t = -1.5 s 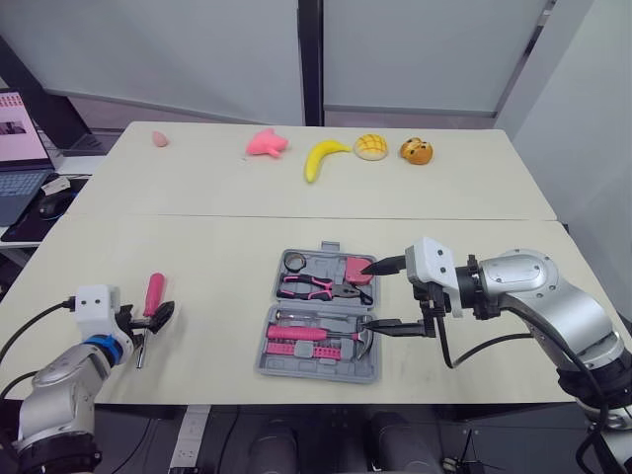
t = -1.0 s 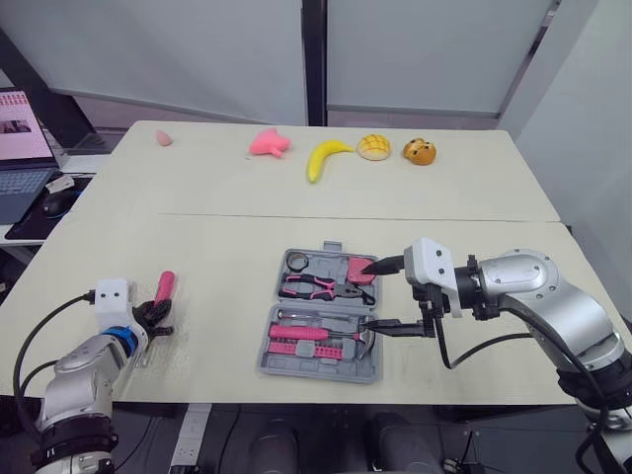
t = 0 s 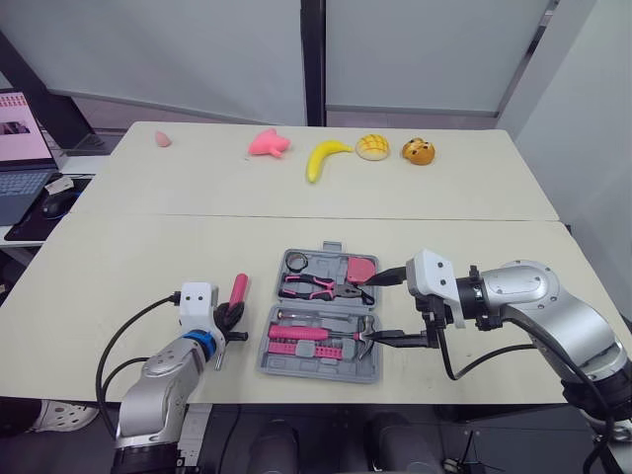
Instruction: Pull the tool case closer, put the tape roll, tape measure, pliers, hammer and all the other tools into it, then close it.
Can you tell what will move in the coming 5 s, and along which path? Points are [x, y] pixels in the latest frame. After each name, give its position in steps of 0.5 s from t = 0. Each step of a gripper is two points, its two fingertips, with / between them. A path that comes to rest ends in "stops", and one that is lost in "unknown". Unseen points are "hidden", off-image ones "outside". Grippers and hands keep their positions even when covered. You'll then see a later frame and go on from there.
pink-handled screwdriver: [233, 315] [233, 315] [233, 315] [233, 315] [233, 315] [234, 317] [235, 321] [221, 320] [224, 308] [218, 298] [212, 301]
left gripper: [229, 305]/[243, 304] [218, 292]/[244, 298] [207, 279]/[246, 292] [232, 267]/[225, 303] [244, 285]/[216, 301] [245, 297]/[222, 300] [242, 304]/[227, 306] [228, 306]/[217, 310] [228, 296]/[221, 303] [223, 288]/[216, 298] [218, 292]/[210, 304]
right gripper: [364, 282]/[364, 337] [366, 280]/[366, 335] [367, 278]/[367, 333] [353, 285]/[351, 341] [343, 294]/[336, 351] [343, 297]/[333, 354] [344, 298]/[335, 355] [341, 302]/[331, 358] [336, 303]/[327, 358] [328, 300]/[322, 355] [324, 299]/[318, 354]

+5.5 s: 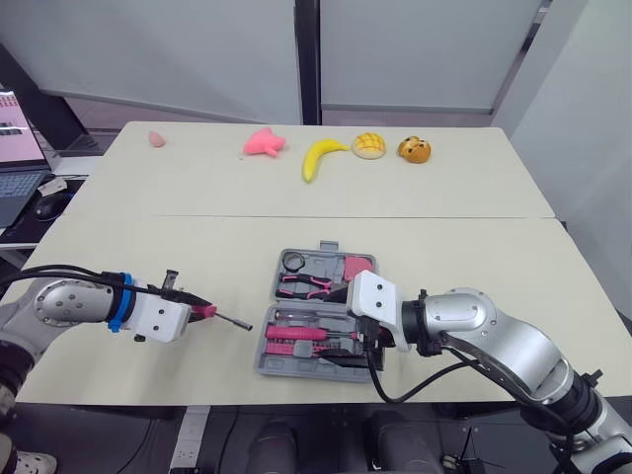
pink-handled screwdriver: [205, 311] [207, 311] [209, 310] [211, 310] [211, 310] [212, 310] [212, 310] [212, 310] [206, 308] [211, 296] [244, 295]
left gripper: [212, 304]/[204, 316] [210, 305]/[210, 313] [208, 306]/[215, 311] [206, 306]/[219, 309] [204, 306]/[222, 307] [203, 306]/[225, 306] [193, 301]/[235, 304] [200, 302]/[234, 304] [203, 301]/[217, 301] [211, 287]/[223, 292] [248, 286]/[256, 298]
right gripper: [322, 299]/[316, 354] [320, 292]/[313, 346] [318, 286]/[311, 339] [318, 282]/[310, 335] [321, 283]/[314, 336] [325, 284]/[317, 337] [326, 284]/[318, 338] [326, 284]/[318, 338] [326, 282]/[318, 336] [339, 277]/[333, 330] [365, 280]/[361, 333]

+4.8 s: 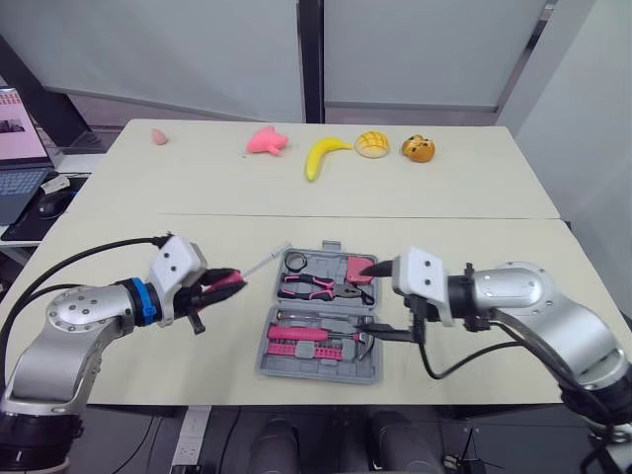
pink-handled screwdriver: [232, 280] [263, 316] [293, 352] [310, 365] [314, 362] stops
left gripper: [237, 271]/[247, 283] [264, 308]/[270, 321] [291, 345]/[294, 358] [309, 360]/[310, 372] [312, 349]/[314, 371] [299, 337]/[301, 372] [311, 341]/[311, 347] [307, 350]/[307, 355] [287, 316]/[287, 321] [267, 281]/[267, 286] [266, 291]/[266, 295]
right gripper: [359, 273]/[354, 326] [374, 291]/[371, 345] [389, 309]/[387, 364] [394, 317]/[394, 371] [393, 318]/[393, 373] [392, 319]/[392, 376] [391, 317]/[391, 374] [391, 317]/[391, 373] [400, 295]/[395, 345] [409, 274]/[398, 317] [394, 293]/[391, 308]

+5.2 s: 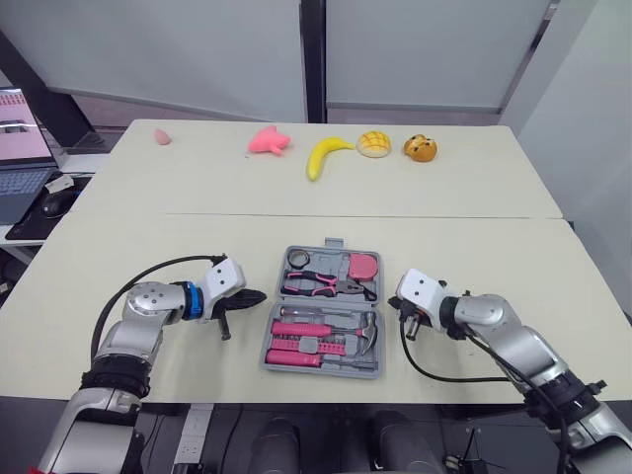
pink-handled screwdriver: [314, 360] [314, 360] [312, 367] [309, 379] [310, 386] stops
grey tool case: [326, 312] [326, 312] [324, 318] [321, 327] [321, 332] stops
black tape roll: [298, 259] [298, 259] [296, 263] [291, 270] [288, 276] stops
pink tape measure: [362, 267] [362, 267] [360, 271] [357, 277] [355, 281] stops
pink and black pliers: [321, 285] [321, 285] [319, 290] [316, 298] [314, 303] stops
pink-handled hammer: [325, 331] [325, 331] [323, 337] [320, 347] [320, 353] stops
clear voltage tester pen: [314, 313] [314, 313] [312, 319] [309, 328] [308, 334] stops
left gripper: [266, 294]/[266, 298] [276, 298]/[276, 302] [277, 303]/[277, 306] [276, 311]/[276, 315] [275, 318]/[275, 322] [275, 319]/[275, 323] [276, 319]/[276, 323] [274, 340]/[274, 345] [271, 362]/[271, 367] [300, 369]/[300, 373] [303, 370]/[303, 375]
right gripper: [388, 300]/[388, 304] [380, 303]/[380, 307] [374, 309]/[374, 313] [369, 317]/[369, 321] [368, 320]/[368, 323] [369, 320]/[369, 324] [369, 320]/[369, 324] [375, 322]/[375, 326] [380, 325]/[380, 329] [378, 323]/[378, 327] [372, 304]/[372, 308]

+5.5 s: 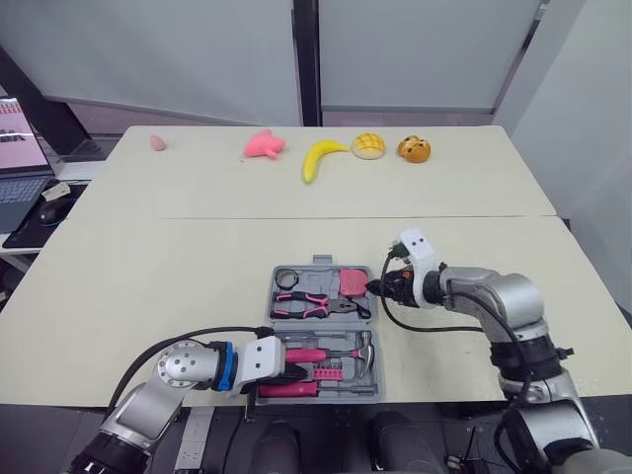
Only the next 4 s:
pink-handled screwdriver: [310, 387] [307, 390] [304, 392] [302, 399] [300, 409] [298, 419] [297, 421] hidden hidden
grey tool case: [321, 333] [316, 334] [312, 334] [308, 340] [305, 348] [302, 357] [304, 370] [307, 389] [308, 390]
black tape roll: [287, 277] [280, 278] [273, 278] [266, 284] [259, 294] [252, 304] [253, 308] hidden hidden
pink tape measure: [354, 281] [349, 280] [344, 279] [341, 284] [341, 293] [341, 301] [343, 306] hidden hidden
pink and black pliers: [314, 304] [309, 306] [303, 307] [299, 313] [296, 321] [292, 328] [293, 330] hidden hidden
pink-handled hammer: [320, 354] [317, 356] [313, 358] [311, 363] [309, 371] [307, 380] [307, 381] hidden hidden
clear voltage tester pen: [308, 335] [304, 338] [301, 341] [297, 346] [295, 353] [292, 360] [291, 361] hidden hidden
left gripper: [307, 371]/[307, 376] [305, 373]/[305, 378] [304, 375]/[304, 380] [299, 377]/[299, 381] [291, 379]/[291, 384] [283, 381]/[283, 386] [227, 387]/[227, 392] [197, 367]/[197, 371] [207, 362]/[207, 366]
right gripper: [366, 284]/[366, 288] [352, 280]/[352, 284] [338, 276]/[338, 280] [332, 275]/[330, 287] [333, 276]/[328, 301] [334, 277]/[325, 315] [344, 304]/[344, 354] [361, 325]/[370, 385] [369, 307]/[375, 364]

